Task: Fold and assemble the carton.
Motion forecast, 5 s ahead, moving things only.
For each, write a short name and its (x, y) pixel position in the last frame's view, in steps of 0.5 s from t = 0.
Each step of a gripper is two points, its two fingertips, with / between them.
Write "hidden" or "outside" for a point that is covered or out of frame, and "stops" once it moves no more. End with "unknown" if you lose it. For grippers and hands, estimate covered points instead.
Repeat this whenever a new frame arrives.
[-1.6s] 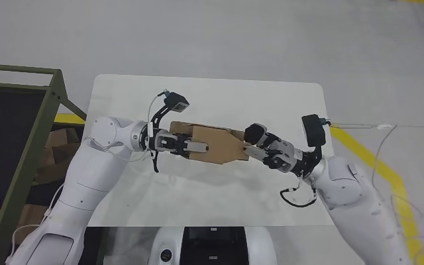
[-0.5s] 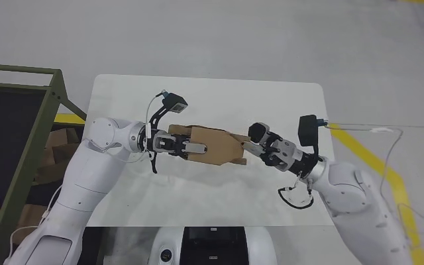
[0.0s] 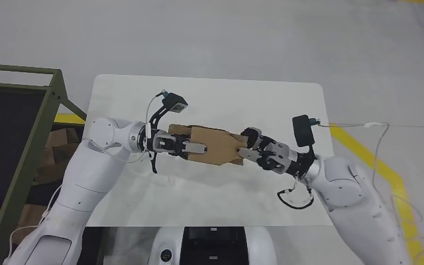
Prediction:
brown cardboard carton: (208, 144) (206, 144) (205, 143) (203, 143) (204, 143) (205, 143) (202, 142) stops
robot's right gripper: (237, 152)/(240, 134) (232, 152)/(233, 137) (230, 153)/(231, 139) (225, 155)/(225, 144) (226, 160)/(225, 143) (227, 160)/(225, 144) (225, 151)/(225, 147) (222, 150)/(222, 144) (226, 143)/(227, 138) (223, 148)/(224, 145) (213, 149)/(214, 146)

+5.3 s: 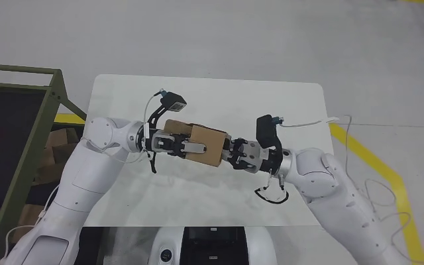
robot's left gripper: (207, 150)/(207, 150) (206, 149)/(206, 149) (214, 145)/(214, 146) (219, 149)/(219, 149) (218, 151)/(218, 151) (205, 154)/(205, 155) (203, 157)/(203, 157) (195, 158)/(195, 158) (197, 165)/(197, 165) (197, 160)/(197, 160) (202, 153)/(200, 164)
robot's right gripper: (210, 149)/(211, 145) (225, 150)/(226, 146) (244, 148)/(245, 143) (251, 147)/(251, 147) (250, 167)/(257, 132) (253, 176)/(261, 128) stops

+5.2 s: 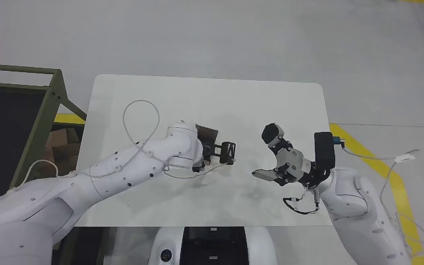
robot's left gripper: (205, 145)/(201, 173) (208, 134)/(208, 177) (187, 129)/(195, 175) (187, 129)/(195, 175) (187, 129)/(195, 175) (187, 129)/(195, 175) (187, 129)/(195, 175) (187, 128)/(196, 175) (176, 113)/(194, 150) (167, 115)/(182, 149) (167, 120)/(180, 151)
robot's right gripper: (253, 176)/(261, 128) (253, 176)/(261, 128) (253, 176)/(261, 128) (247, 182)/(257, 133) (235, 203)/(248, 143) (232, 215)/(242, 154) (223, 229)/(228, 169) (216, 212)/(229, 159) (213, 192)/(231, 150) (212, 189)/(231, 150) (208, 180)/(230, 144)

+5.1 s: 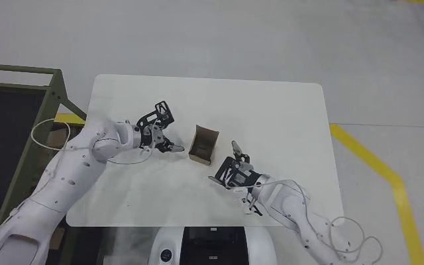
robot's left gripper: (170, 121)/(183, 152) (176, 122)/(190, 154) (179, 124)/(192, 157) (177, 116)/(193, 145) (175, 115)/(192, 142) (173, 117)/(190, 145) (174, 118)/(189, 149) (184, 119)/(200, 149) (184, 120)/(201, 150) stops
robot's right gripper: (208, 179)/(231, 143) (210, 180)/(233, 144) (218, 177)/(241, 144) (217, 164)/(243, 134) (222, 164)/(250, 134) (224, 156)/(254, 130) (220, 153)/(251, 128) (213, 152)/(244, 127) (207, 155)/(236, 128) (210, 150)/(242, 127) (209, 150)/(240, 128)

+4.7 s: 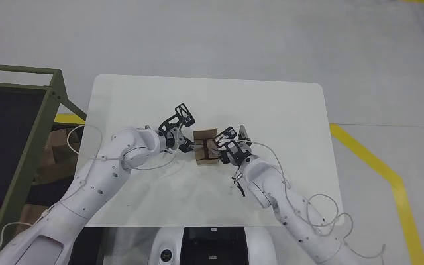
robot's left gripper: (184, 120)/(203, 150) (184, 120)/(203, 149) (186, 120)/(205, 150) (188, 121)/(206, 151) (188, 120)/(206, 151) (188, 121)/(206, 151) (189, 121)/(206, 151) (189, 121)/(206, 152) (195, 119)/(209, 154) (203, 120)/(208, 157) (207, 126)/(209, 165)
robot's right gripper: (210, 152)/(240, 129) (208, 150)/(239, 128) (208, 150)/(239, 128) (206, 149)/(237, 126) (206, 148)/(237, 125) (207, 147)/(240, 125) (209, 148)/(240, 126) (208, 147)/(240, 127) (210, 147)/(245, 126) (221, 152)/(256, 131) (216, 154)/(247, 132)

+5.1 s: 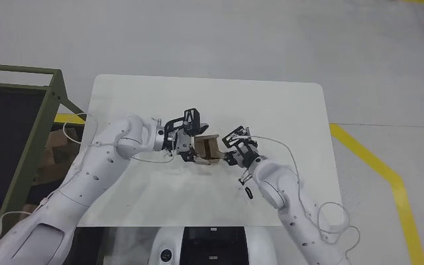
robot's left gripper: (207, 127)/(208, 166) (206, 137)/(204, 176) (206, 137)/(203, 175) (206, 134)/(204, 172) (206, 135)/(204, 173) (207, 135)/(205, 173) (201, 123)/(207, 158) (200, 120)/(209, 154) (200, 120)/(209, 154) (196, 116)/(207, 149) (195, 117)/(206, 150)
robot's right gripper: (214, 154)/(245, 132) (214, 149)/(245, 129) (224, 152)/(258, 131) (216, 153)/(249, 128) (215, 156)/(248, 130) (213, 158)/(243, 130) (213, 158)/(243, 130) (213, 162)/(242, 132) (212, 163)/(238, 132) (211, 166)/(236, 134) (206, 169)/(229, 135)

